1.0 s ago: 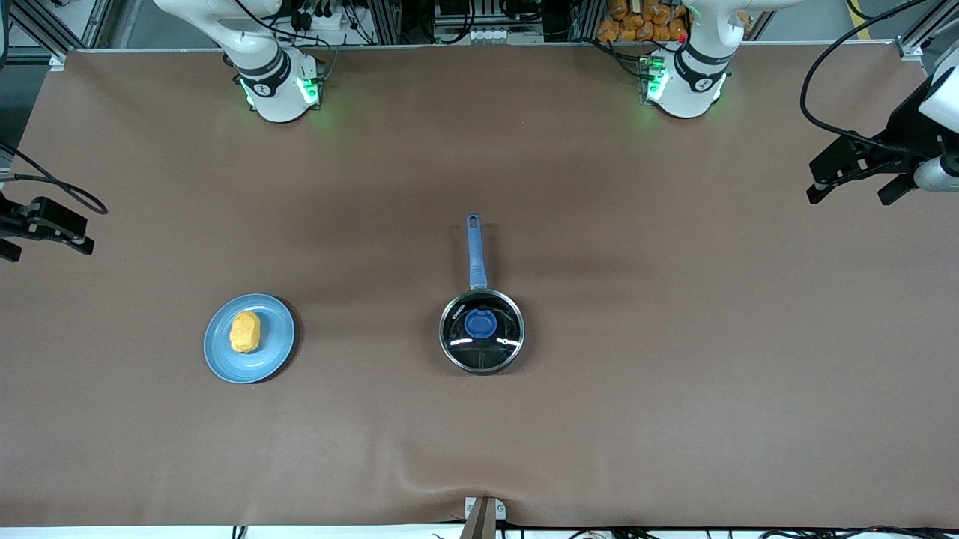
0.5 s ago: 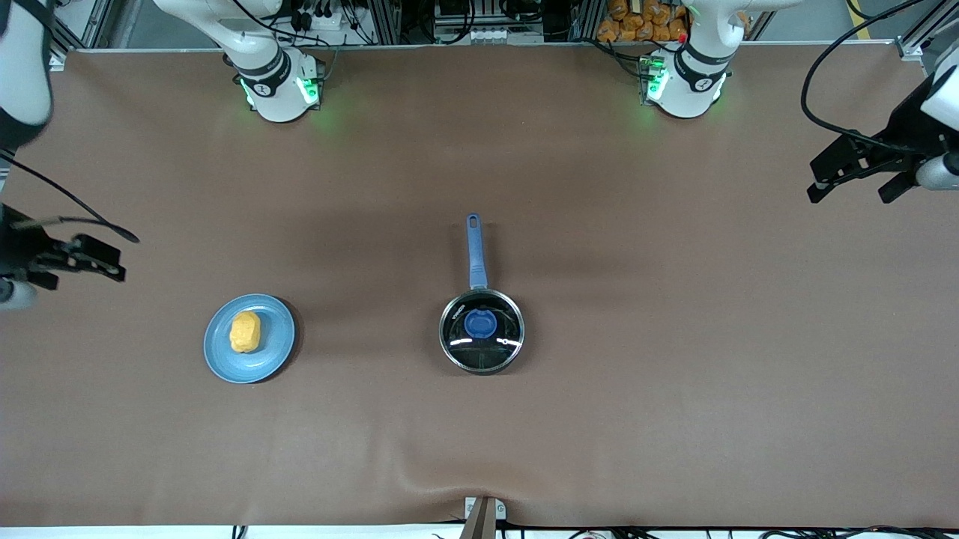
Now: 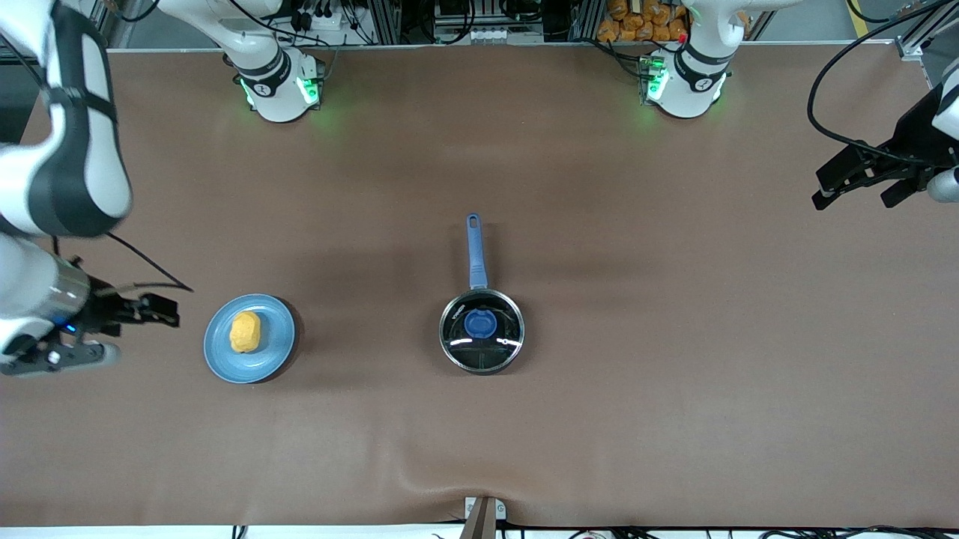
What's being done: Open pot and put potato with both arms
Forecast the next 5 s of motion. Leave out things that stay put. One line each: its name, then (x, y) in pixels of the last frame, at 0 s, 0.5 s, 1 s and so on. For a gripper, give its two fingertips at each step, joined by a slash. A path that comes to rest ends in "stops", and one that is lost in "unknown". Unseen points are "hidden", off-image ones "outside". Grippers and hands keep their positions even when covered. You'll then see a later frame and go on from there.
yellow potato: (246, 332) (246, 332) (246, 332) (246, 332) (246, 332) (244, 333) (240, 335) (240, 335) (272, 325) (310, 315) (348, 305)
glass lid with blue knob: (481, 331) (481, 331) (481, 331) (481, 331) (481, 331) (481, 331) (481, 331) (481, 331) (488, 330) (511, 329) (534, 327)
robot's left gripper: (817, 205)/(881, 202) (801, 208)/(863, 206) (636, 246)/(690, 243) (535, 279)/(585, 272) (483, 315)/(529, 308) (464, 328)/(508, 323) (461, 332)/(504, 329) (456, 328)/(499, 325) (458, 328)/(500, 325) (464, 333)/(491, 329) (477, 338)/(506, 331)
robot's right gripper: (122, 331)/(175, 322) (186, 345)/(229, 340) (211, 339)/(249, 335) (220, 338)/(257, 336) (232, 336)/(260, 335) (239, 334)/(261, 334) (231, 344)/(253, 342) (225, 341)/(248, 339) (266, 328)/(290, 325) (295, 318)/(320, 314) (337, 307)/(363, 303)

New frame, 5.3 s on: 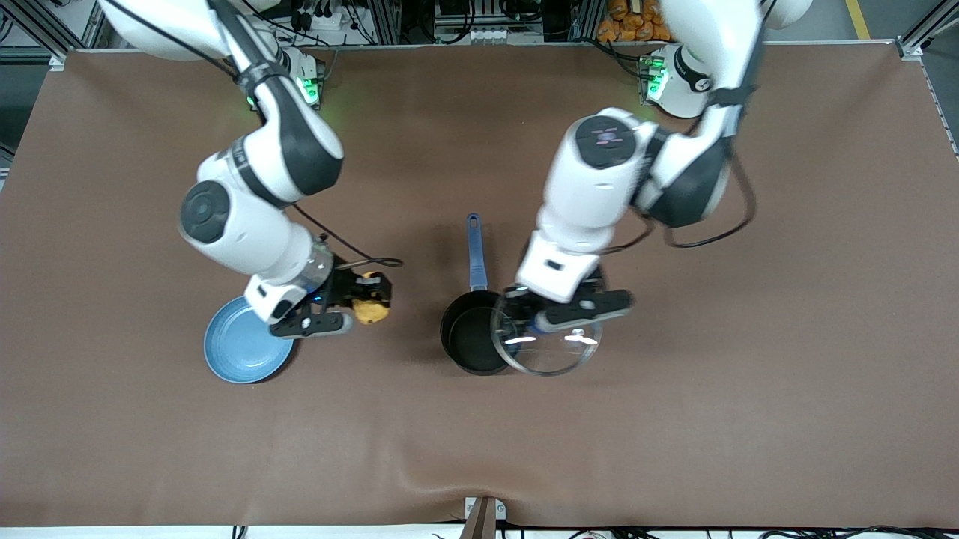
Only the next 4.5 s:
yellow potato: (370, 299) (457, 303) (483, 319) hidden hidden hidden (491, 334) stops
glass lid with blue knob: (547, 326) (677, 312) (727, 314) (716, 321) (703, 326) (695, 329) stops
robot's left gripper: (522, 328)/(554, 321) (661, 314)/(692, 311) (711, 315)/(740, 315) (696, 321)/(722, 322) (692, 323)/(719, 324) (690, 328)/(729, 331) (734, 310)/(783, 313) (827, 224)/(888, 228) (851, 204)/(917, 208) (858, 214)/(924, 216)
robot's right gripper: (361, 306)/(387, 303) (451, 308)/(477, 302) (470, 329)/(494, 321) (471, 335)/(495, 331) (475, 338)/(498, 336) (476, 338)/(502, 336) (456, 345)/(500, 341) (348, 328)/(402, 329) (155, 297)/(218, 297) (7, 268)/(80, 262)

